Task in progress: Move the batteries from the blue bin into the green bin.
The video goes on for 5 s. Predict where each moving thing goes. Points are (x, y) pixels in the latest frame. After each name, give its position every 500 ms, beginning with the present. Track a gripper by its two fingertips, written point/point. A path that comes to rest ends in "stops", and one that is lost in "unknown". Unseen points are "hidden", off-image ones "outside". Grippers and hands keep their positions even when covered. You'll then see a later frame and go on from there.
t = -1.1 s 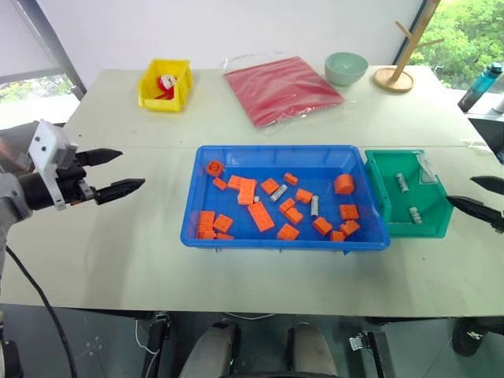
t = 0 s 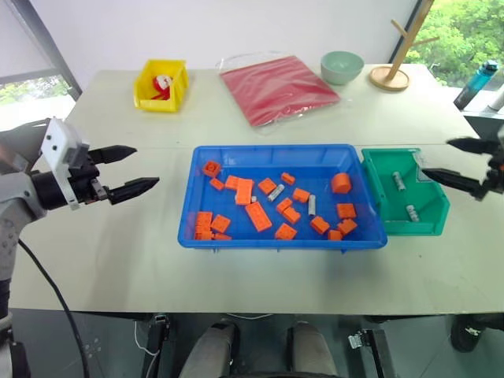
grey battery: (252, 201) (250, 201) (246, 200) hidden hidden hidden hidden (238, 197) (253, 184) (334, 159) (402, 191)
long orange brick: (244, 191) (241, 191) (237, 191) (237, 191) (228, 191) (216, 190) (212, 190) (212, 191) (214, 190) stops
long orange brick: (258, 217) (256, 217) (252, 217) (252, 217) (252, 217) (252, 217) (254, 217) (252, 218) (247, 222) stops
flat orange brick: (237, 183) (234, 183) (230, 184) (230, 184) (230, 183) (229, 182) (230, 182) (229, 181) (229, 176) stops
small orange brick: (217, 183) (213, 184) (209, 185) (209, 185) (206, 184) (202, 184) (202, 183) (202, 183) (203, 183) stops
left gripper: (137, 150)/(160, 179) (187, 169)/(198, 208) (195, 180)/(206, 221) (194, 166)/(207, 205) (195, 166)/(208, 204) (194, 163)/(207, 202) (195, 164)/(207, 202) (198, 166)/(208, 204) (200, 162)/(211, 200) (208, 166)/(219, 203) (213, 166)/(224, 201)
right gripper: (446, 142)/(421, 170) (272, 143)/(272, 179) (232, 165)/(232, 198) (241, 172)/(234, 204) (235, 175)/(226, 200) (226, 179)/(218, 198) (228, 183)/(222, 196) (241, 194)/(238, 201) (259, 185)/(257, 190) (341, 159)/(338, 166) (393, 177)/(388, 185)

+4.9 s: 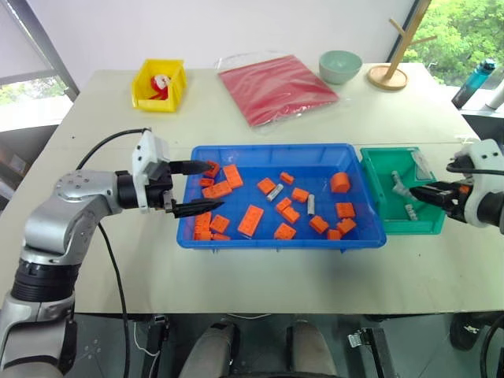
grey battery: (275, 192) (272, 192) (271, 192) (268, 192) (289, 194) (348, 202) (395, 213) hidden hidden hidden hidden
grey battery: (311, 205) (308, 205) (307, 205) (306, 205) (307, 205) (308, 205) (310, 205) (310, 205) (311, 204) (313, 200) (353, 205)
square orange brick: (266, 186) (263, 186) (262, 186) (259, 182) (255, 175) (256, 175) stops
small orange brick: (300, 195) (297, 195) (296, 195) (296, 195) (296, 195) (298, 195) (299, 195) (300, 195) (301, 195) (300, 195) (274, 200)
small orange brick: (283, 205) (280, 206) (283, 205) (290, 207) (290, 207) (292, 207) (293, 207) (293, 207) (294, 207) (294, 207) (292, 211)
left gripper: (213, 167)/(224, 202) (213, 165)/(224, 201) (205, 168)/(220, 205) (201, 168)/(217, 205) (204, 164)/(220, 201) (212, 162)/(226, 198) (218, 160)/(231, 196) (219, 165)/(232, 202) (220, 166)/(232, 205) (220, 162)/(232, 201) (216, 163)/(228, 200)
right gripper: (412, 187)/(409, 191) (318, 135)/(301, 159) (284, 161)/(279, 187) (270, 180)/(271, 199) (298, 185)/(292, 194) (366, 180)/(348, 194) (412, 167)/(387, 183) (362, 182)/(337, 201) (328, 191)/(306, 210) (317, 195)/(305, 206) (361, 191)/(343, 200)

